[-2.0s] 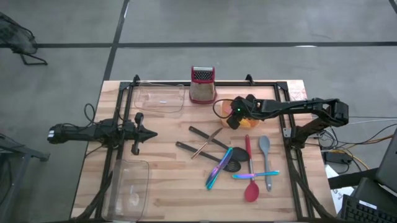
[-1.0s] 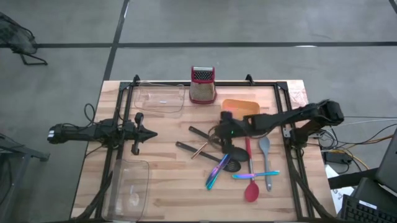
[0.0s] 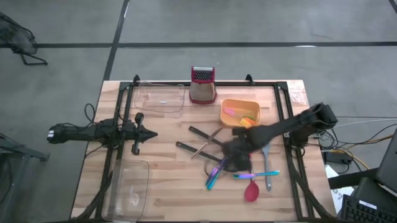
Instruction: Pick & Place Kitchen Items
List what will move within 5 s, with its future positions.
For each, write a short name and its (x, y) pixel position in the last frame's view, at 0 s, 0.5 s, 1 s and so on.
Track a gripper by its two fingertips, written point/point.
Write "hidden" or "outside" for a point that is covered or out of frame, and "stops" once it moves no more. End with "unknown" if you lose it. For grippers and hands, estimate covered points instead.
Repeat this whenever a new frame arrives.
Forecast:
robot's left gripper: (158, 135)/(158, 135) (158, 135)/(158, 135) (158, 135)/(158, 135) (158, 135)/(158, 135) (158, 134)/(158, 134) (145, 110)/(145, 110) (177, 118)/(178, 120) (202, 128)/(207, 135) (205, 137)/(210, 145) (203, 141)/(208, 147) (203, 144)/(204, 145)
robot's right gripper: (237, 155)/(236, 149) (251, 160)/(252, 152) (251, 160)/(251, 152) (236, 156)/(236, 153) (233, 151)/(233, 151) (233, 149)/(233, 149) (235, 147)/(235, 147) (243, 144)/(243, 144) stops

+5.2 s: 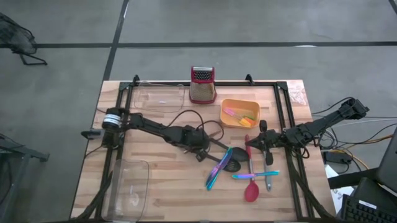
copper knife: (203, 142) (177, 121) (167, 107) (164, 103) stops
robot's left gripper: (200, 143)/(201, 144) (168, 112)/(169, 113) (155, 100)/(156, 102) (157, 101)/(157, 103) (158, 99)/(159, 103) (176, 102)/(180, 108) (202, 144)/(204, 149) (209, 163)/(211, 166) (213, 170)/(216, 174) (214, 175)/(217, 180) (214, 174)/(218, 179)

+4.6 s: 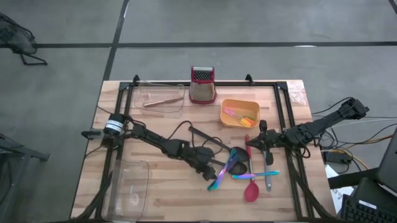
iridescent knife: (223, 172) (223, 173) (223, 173) (223, 173) (223, 173) (222, 173) (218, 169) (214, 166) (208, 164) (206, 163) (205, 161)
iridescent knife: (225, 169) (225, 169) (225, 168) (226, 168) (226, 168) (225, 168) (221, 167) (216, 166) (209, 165) stops
black slotted spoon: (215, 161) (216, 161) (216, 162) (216, 162) (216, 162) (216, 161) (220, 160) (223, 159) stops
robot's left gripper: (213, 174)/(217, 178) (215, 174)/(218, 178) (217, 174)/(220, 179) (217, 164)/(221, 172) (218, 169)/(222, 177) (217, 171)/(221, 178) (217, 174)/(218, 176) (210, 166)/(210, 167) (204, 165)/(205, 166) stops

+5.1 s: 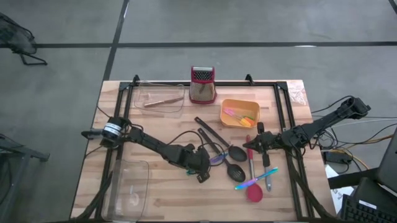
iridescent knife: (205, 161) (186, 150) (168, 140) (161, 129) (162, 118) (164, 108) stops
iridescent knife: (207, 164) (208, 168) (210, 171) stops
robot's left gripper: (204, 165)/(204, 165) (206, 163)/(206, 163) (175, 137)/(175, 137) (151, 113)/(151, 113) (152, 102)/(152, 102) (153, 96)/(155, 100) (170, 102)/(175, 108) (185, 134)/(186, 143) (185, 140)/(185, 148) stops
robot's right gripper: (242, 146)/(242, 146) (242, 146)/(242, 146) (242, 146)/(242, 146) (242, 146)/(242, 145) (242, 145)/(242, 145) (240, 146)/(240, 146) (228, 161)/(228, 155) (219, 177)/(218, 168) (210, 178)/(210, 171) (213, 176)/(213, 170) (215, 173)/(215, 171)

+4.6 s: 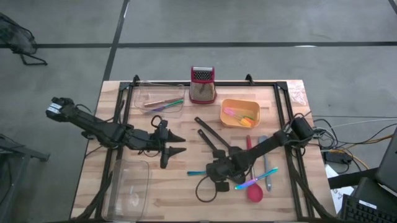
iridescent knife: (210, 172) (211, 171) (212, 169) (212, 165) (211, 165) (210, 164) (209, 164) (207, 162) (184, 138) (160, 111) (158, 105)
robot's left gripper: (185, 140)/(186, 148) (185, 140)/(186, 148) (186, 142)/(187, 150) (191, 156)/(193, 163) (193, 162)/(195, 167) (194, 166)/(196, 171) (195, 169)/(195, 170) (195, 168)/(195, 168) (180, 143)/(181, 143) (157, 108)/(157, 108) (152, 104)/(153, 104)
robot's right gripper: (214, 175)/(214, 171) (214, 173)/(214, 171) (214, 170)/(214, 167) (214, 167)/(213, 165) (212, 166)/(212, 163) (211, 165)/(210, 163) (210, 165)/(210, 162) (211, 162)/(211, 161) (221, 154)/(222, 150) (223, 154)/(223, 152) (224, 155)/(224, 153)

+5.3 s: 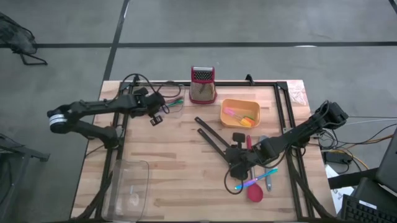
iridescent knife: (256, 179) (256, 179) (256, 179) (256, 178) (257, 177) (252, 172) (241, 163) (231, 152) (228, 147) (227, 147) (210, 133)
robot's left gripper: (154, 104)/(155, 106) (160, 101)/(164, 106) (176, 108)/(179, 115) (181, 114)/(183, 121) (182, 116)/(184, 123) (186, 125)/(187, 131) (204, 142)/(205, 146) (212, 148)/(214, 151) (212, 152)/(214, 154) (212, 153)/(212, 154) (194, 140)/(194, 140)
robot's right gripper: (224, 155)/(224, 152) (240, 169)/(240, 164) (262, 181)/(261, 174) (264, 180)/(262, 172) (262, 178)/(261, 176) (264, 170)/(264, 169) (248, 160)/(248, 158) (236, 149)/(236, 147) (234, 143)/(233, 142) (232, 144)/(231, 141) (233, 147)/(232, 140)

